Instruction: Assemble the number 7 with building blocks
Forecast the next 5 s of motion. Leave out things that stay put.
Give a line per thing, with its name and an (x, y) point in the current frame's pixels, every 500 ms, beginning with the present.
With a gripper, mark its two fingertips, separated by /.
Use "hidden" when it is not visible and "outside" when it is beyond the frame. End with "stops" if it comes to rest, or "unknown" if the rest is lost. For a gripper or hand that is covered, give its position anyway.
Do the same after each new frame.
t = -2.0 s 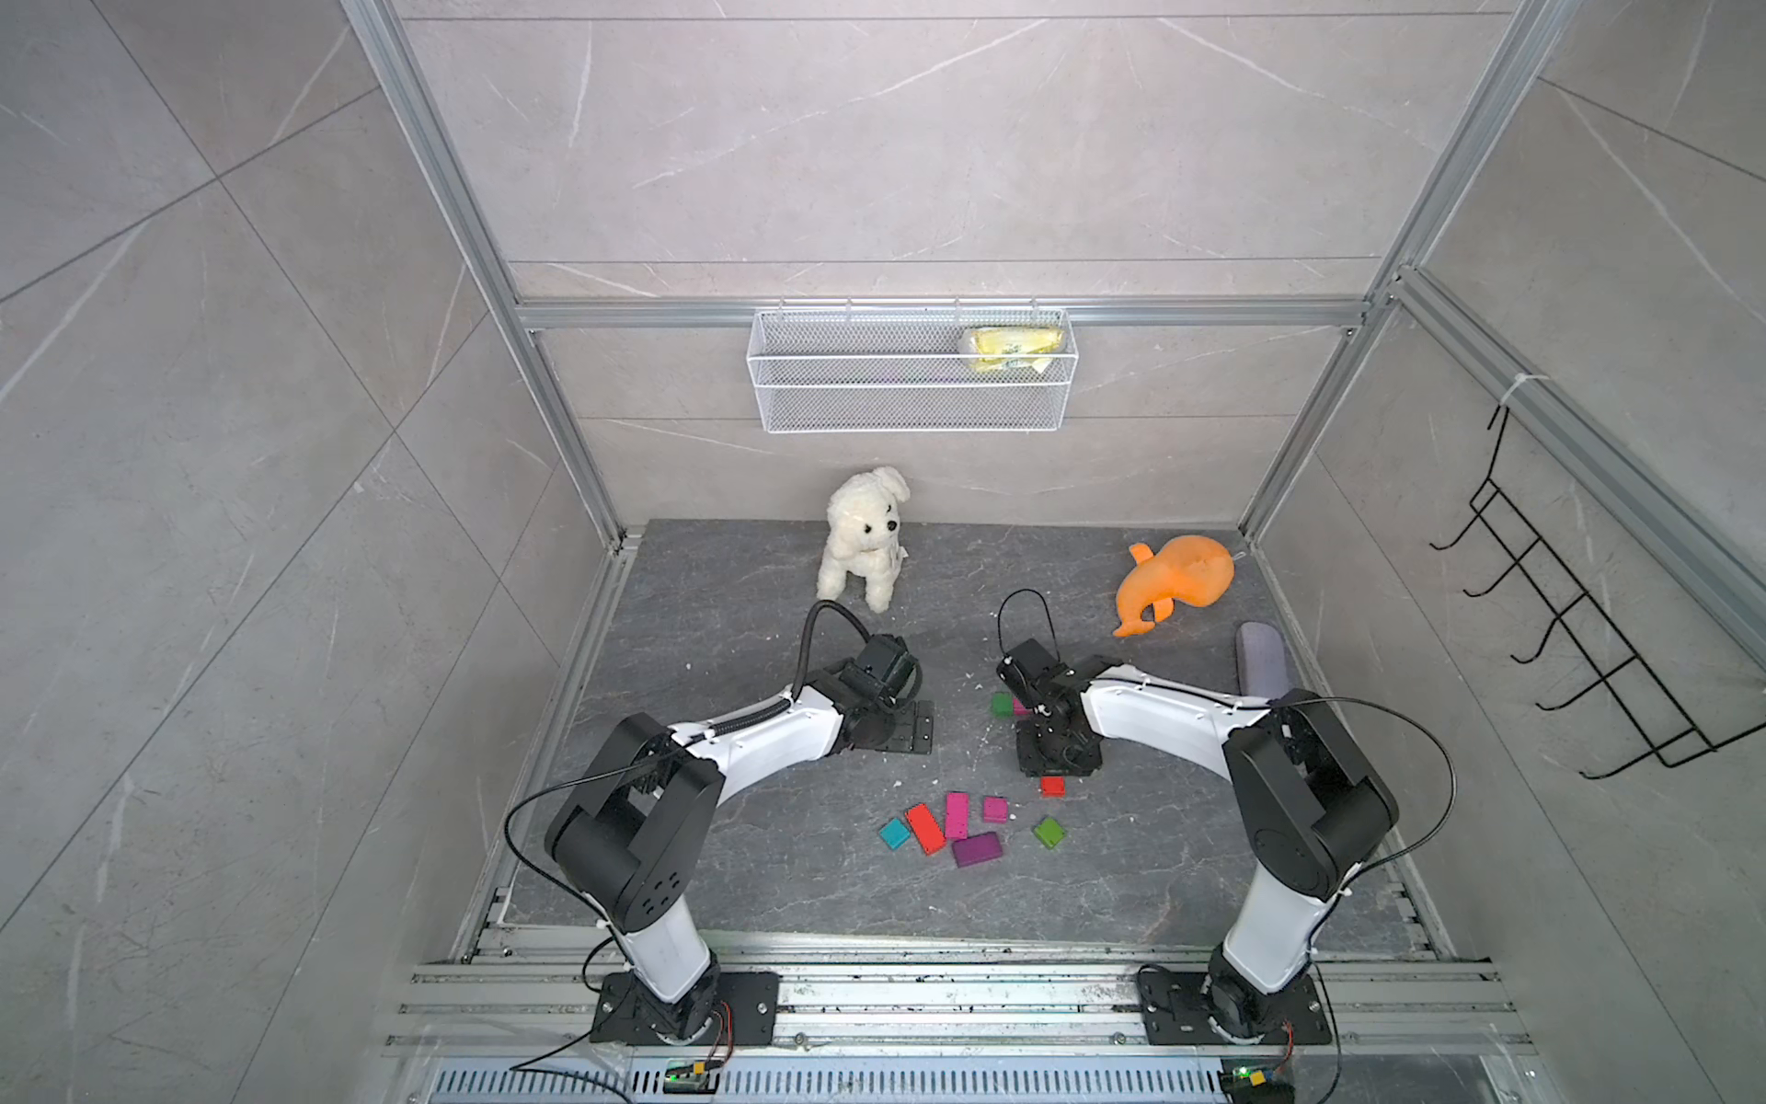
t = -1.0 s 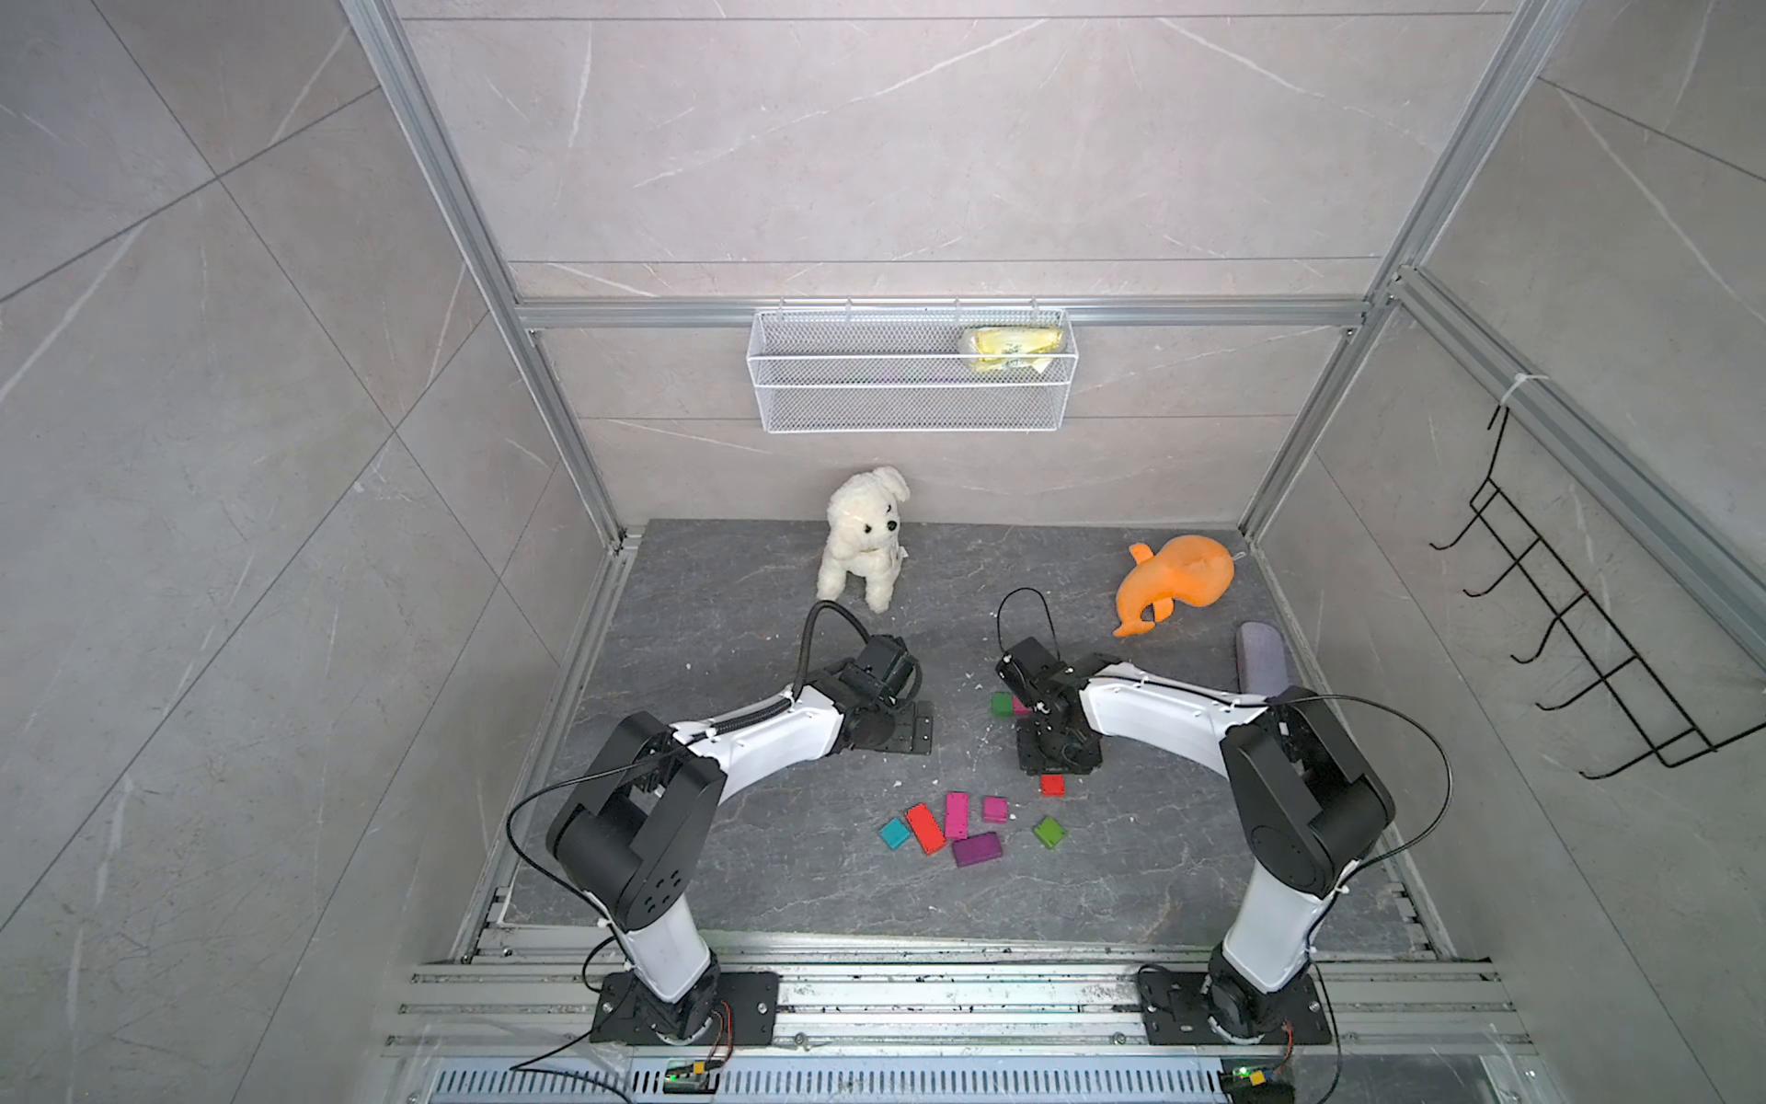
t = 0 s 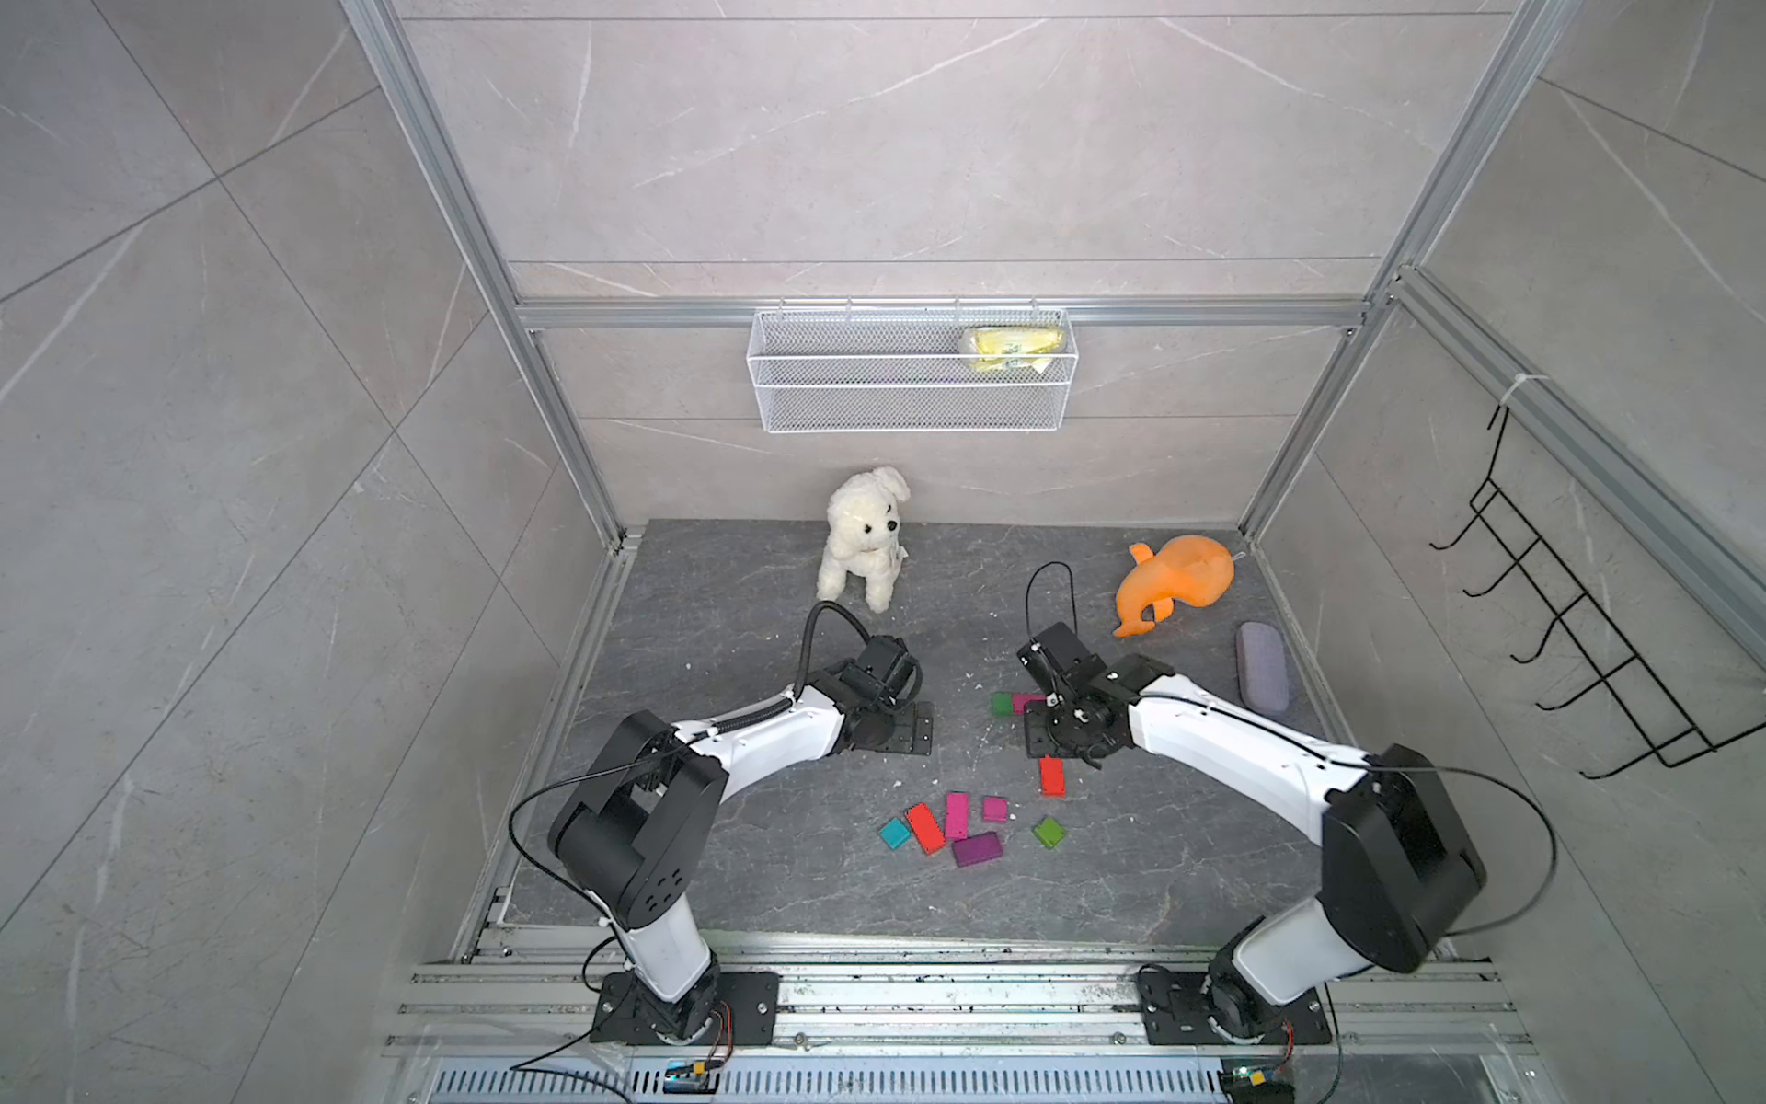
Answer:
robot's left gripper: (859, 728)/(923, 732) (870, 749)/(932, 758) (921, 780)/(977, 803) stops
robot's right gripper: (1031, 740)/(1068, 740) (1031, 821)/(1067, 811) (1037, 841)/(1071, 828) (1036, 844)/(1068, 830) (1039, 838)/(1065, 827) (1046, 836)/(1065, 830) (1050, 805)/(1071, 804) (1043, 813)/(1064, 812) stops

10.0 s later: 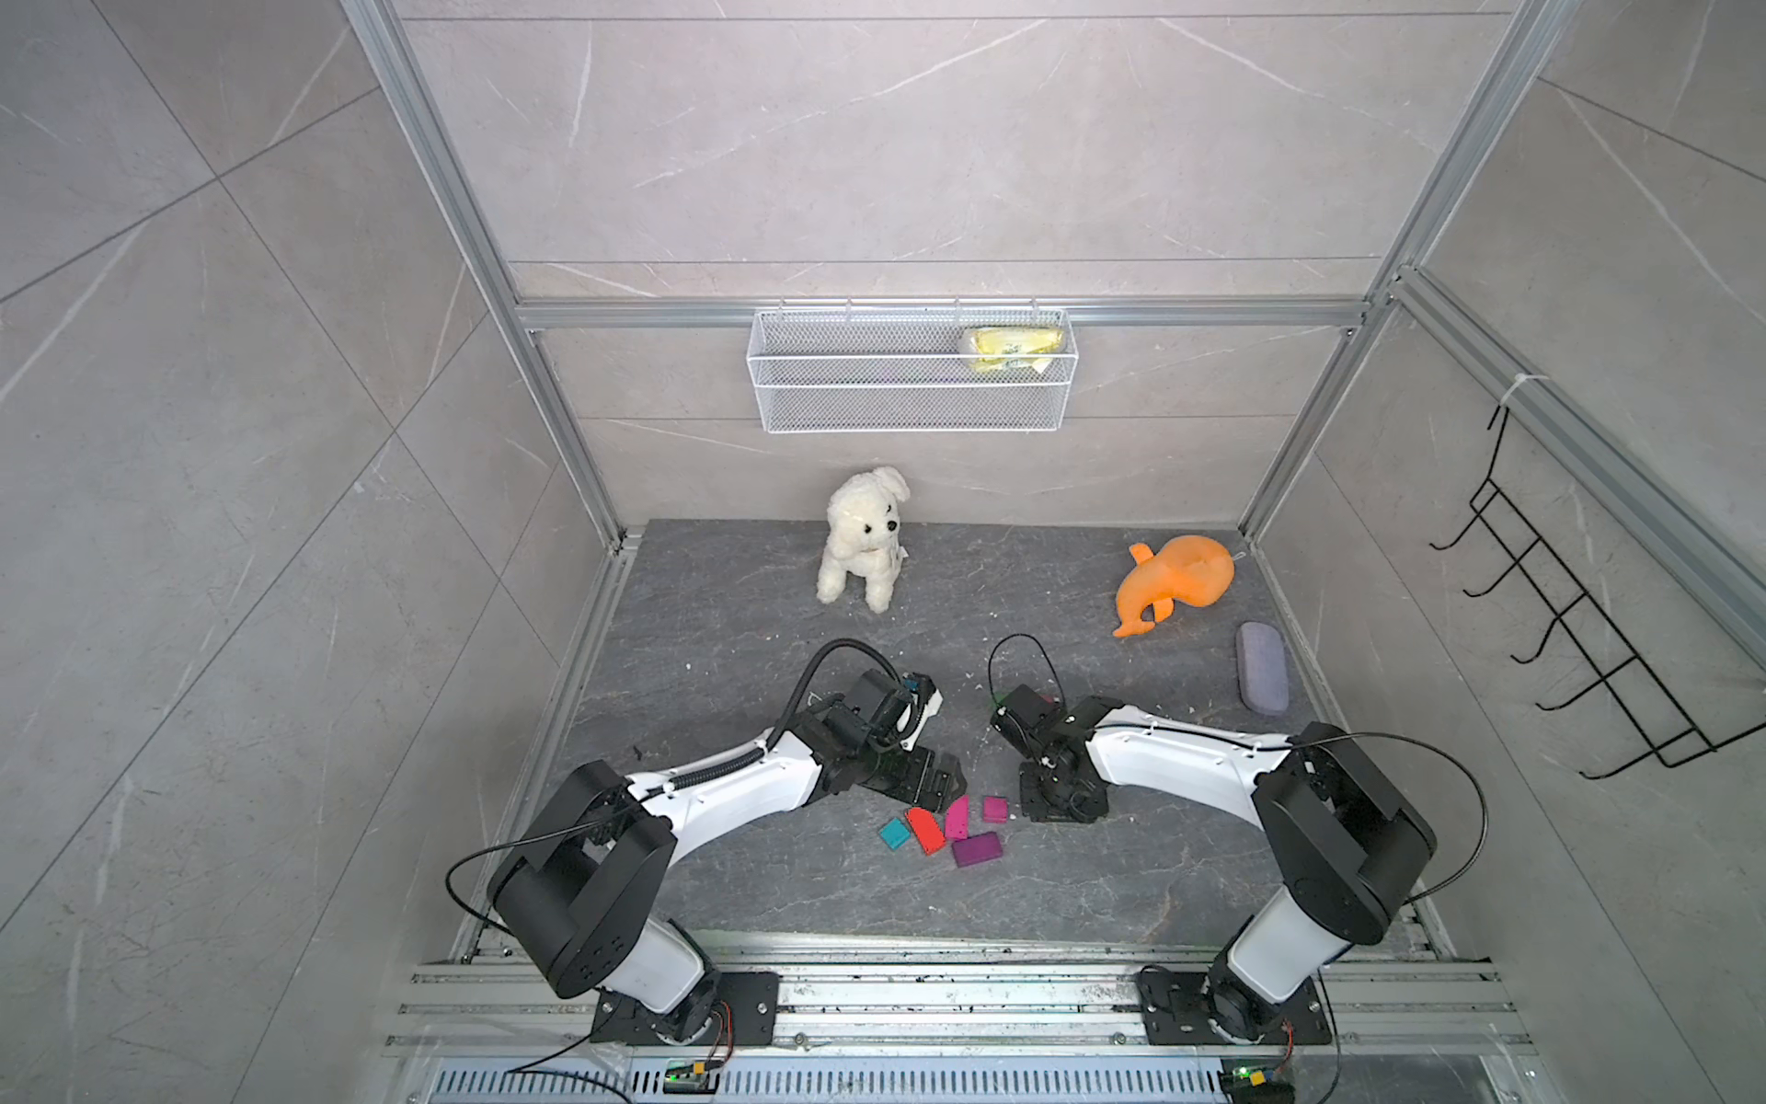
robot's left gripper: (906, 770)/(963, 789) (904, 768)/(961, 786) (903, 768)/(960, 785) (902, 768)/(959, 785) (900, 770)/(957, 787) (896, 768)/(953, 785) (860, 763)/(923, 778) (826, 788)/(893, 799) (838, 813)/(892, 817) (861, 812)/(909, 836) (869, 822)/(907, 846)
robot's right gripper: (1042, 811)/(1068, 811) (1041, 810)/(1067, 810) (1041, 809)/(1067, 810) (1040, 808)/(1066, 808) (1038, 807)/(1073, 808) (1034, 783)/(1071, 784) (1001, 740)/(1069, 737) (972, 726)/(1033, 718) (963, 733)/(1014, 723) (965, 741)/(1018, 728) (972, 725)/(1028, 714)

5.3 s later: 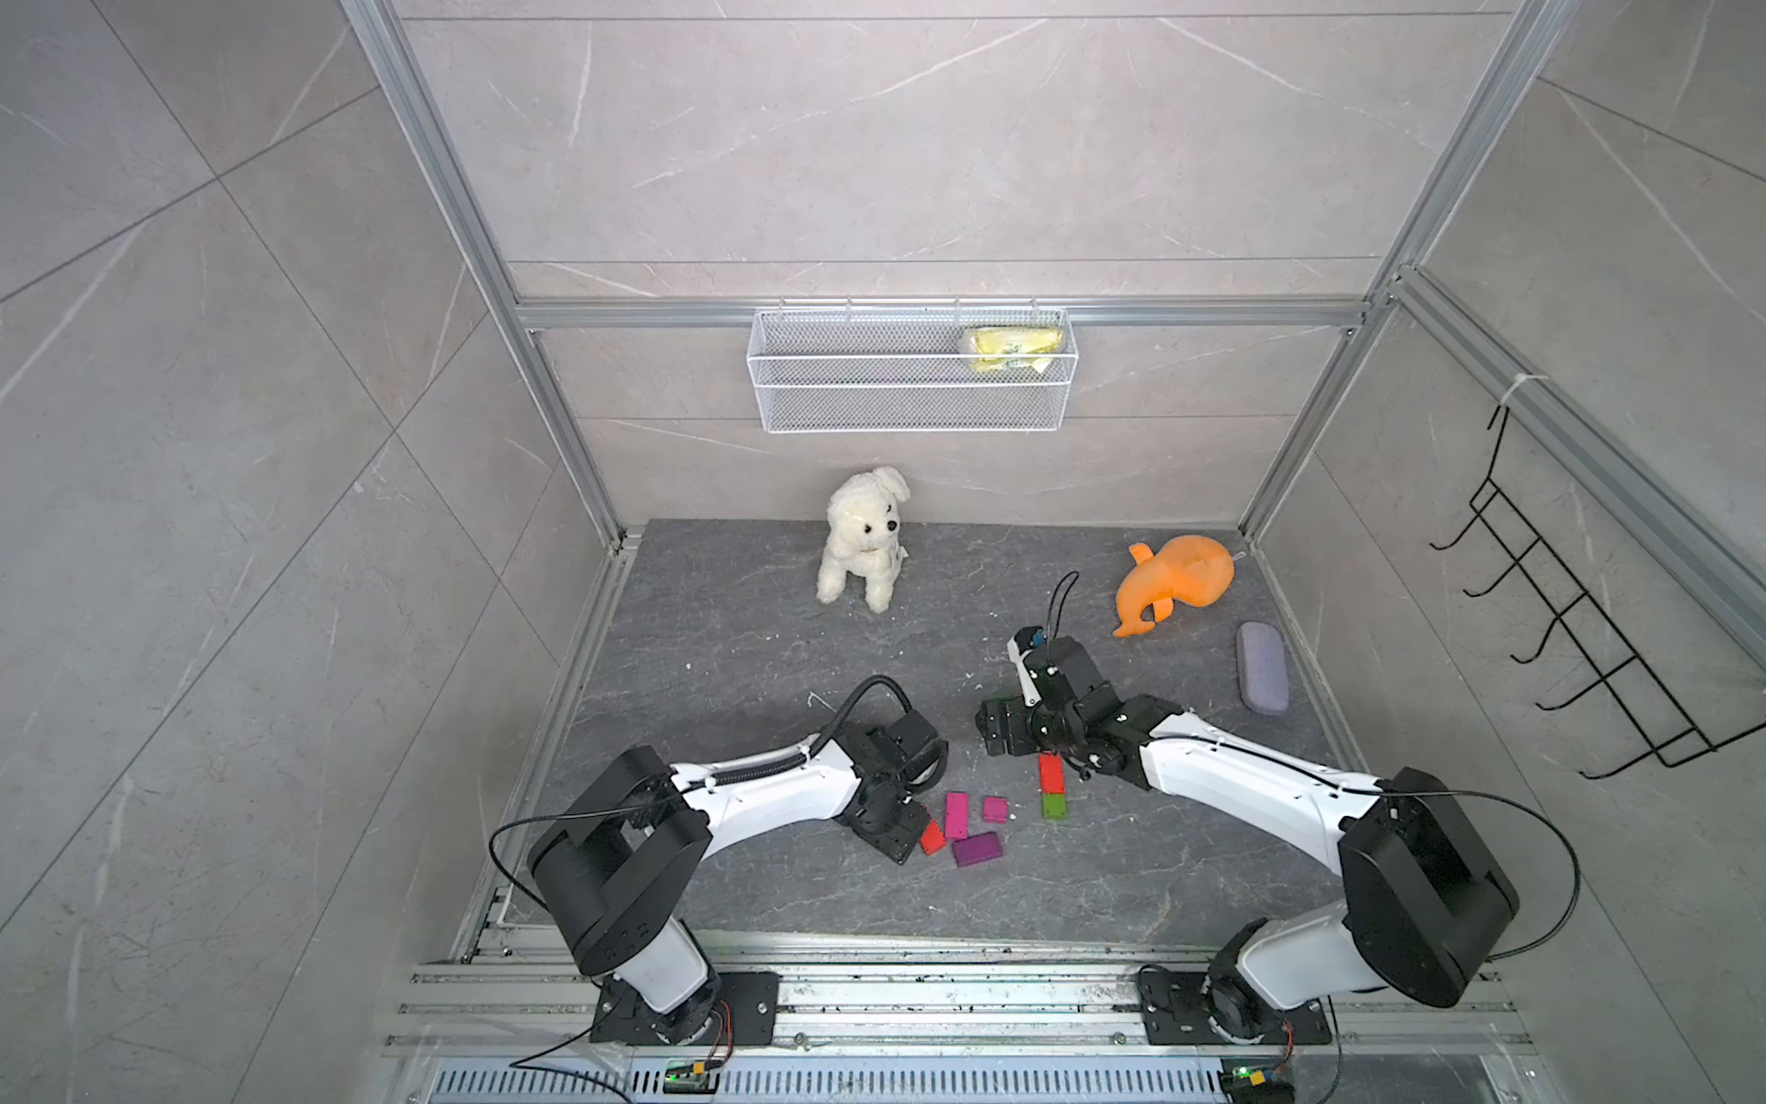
robot's left gripper: (872, 822)/(909, 847) (877, 826)/(907, 847) (881, 831)/(903, 846) (877, 819)/(896, 831) (851, 768)/(872, 775) (845, 730)/(865, 733) (850, 729)/(870, 731) (857, 725)/(876, 726) (860, 724)/(880, 726) (844, 722)/(891, 722) (761, 713)/(827, 699)
robot's right gripper: (977, 721)/(1033, 712) (986, 721)/(1042, 713) (997, 718)/(1054, 712) (999, 720)/(1055, 714) (995, 722)/(1047, 717) (996, 730)/(1042, 727) (968, 747)/(1012, 739) (944, 777)/(984, 761) (937, 789)/(978, 770) (925, 801)/(964, 776) (908, 829)/(942, 800)

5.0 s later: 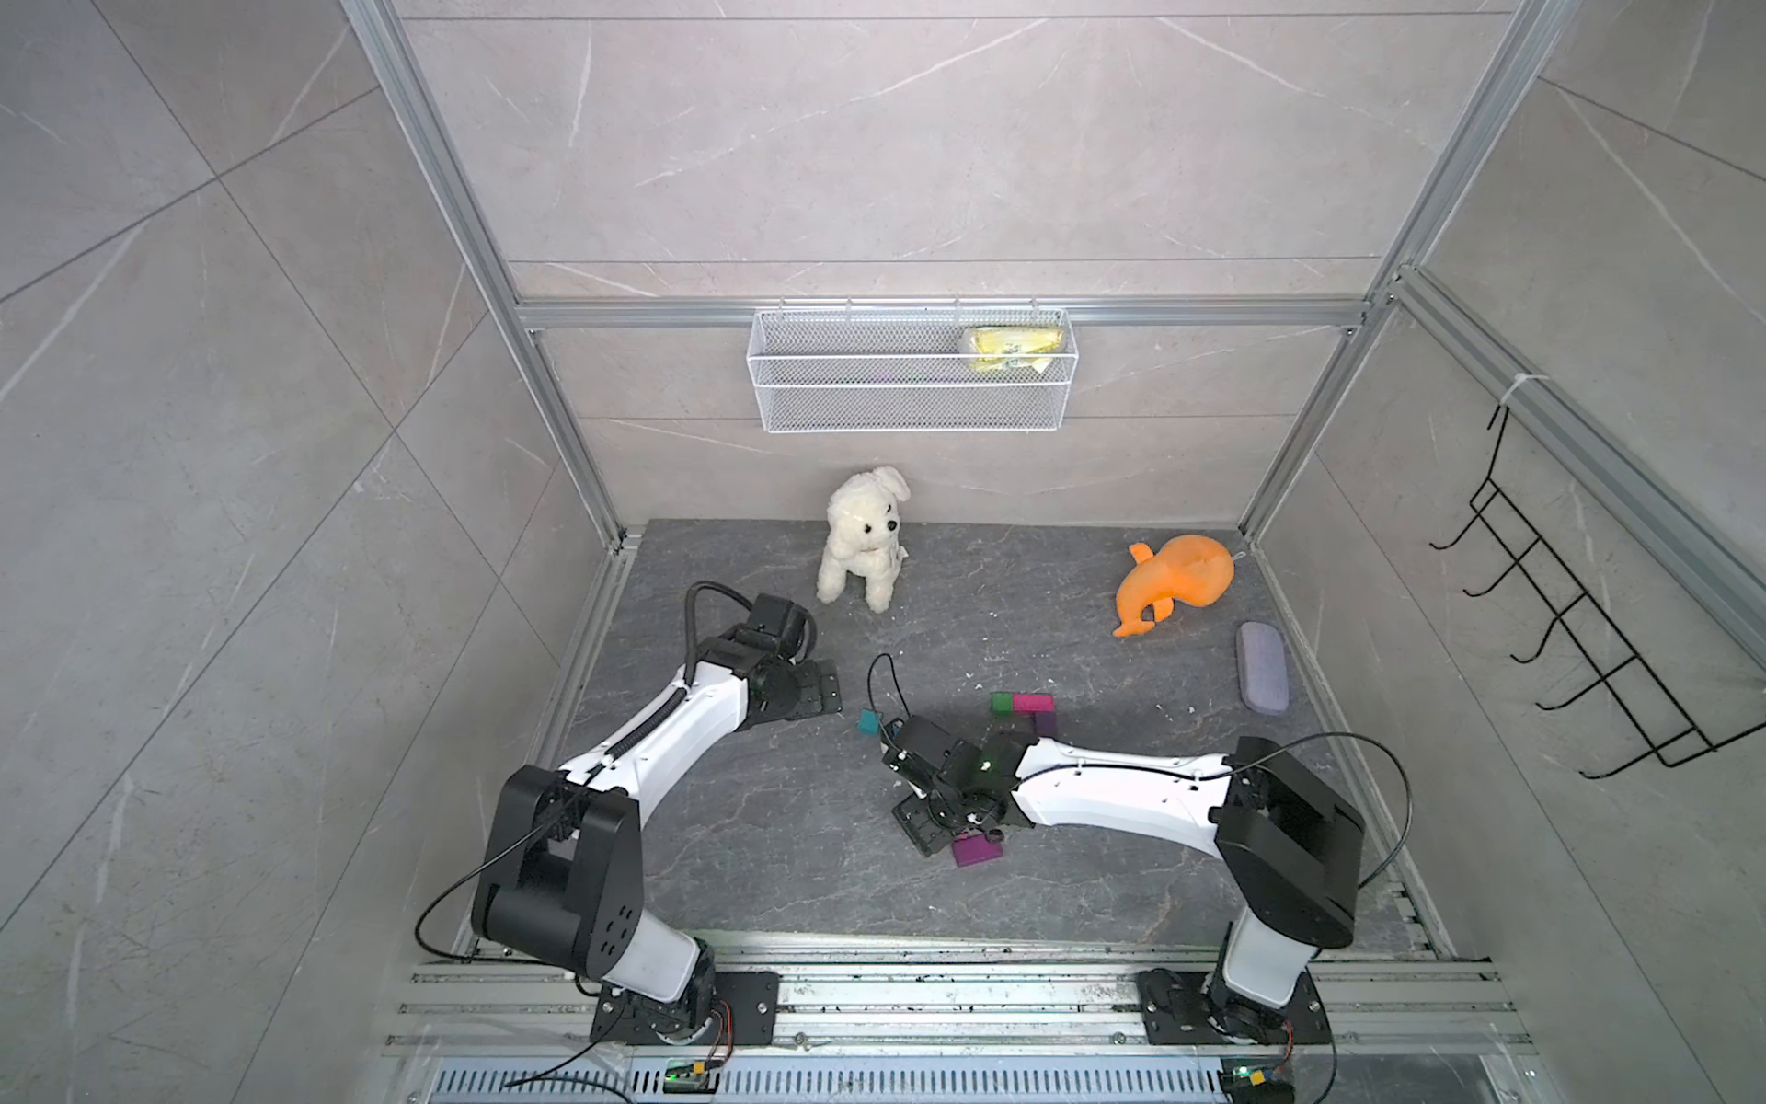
red rectangular block: hidden (930, 834) (930, 831) hidden hidden hidden hidden (900, 723) stops
robot's left gripper: (767, 710)/(832, 697) (749, 734)/(815, 718) (746, 739)/(812, 722) (748, 737)/(813, 719) (758, 741)/(822, 724) (762, 743)/(825, 726) (765, 744)/(826, 726) (798, 713)/(827, 705) (835, 712)/(850, 708) stops
robot's right gripper: (908, 829)/(943, 799) (907, 832)/(934, 808) (913, 830)/(928, 817) (904, 772)/(916, 756) (897, 738)/(904, 720) (889, 731)/(895, 714) (883, 742)/(899, 703) (923, 678)/(957, 660) (921, 703)/(944, 705) (915, 729)/(935, 732) (908, 728)/(927, 730)

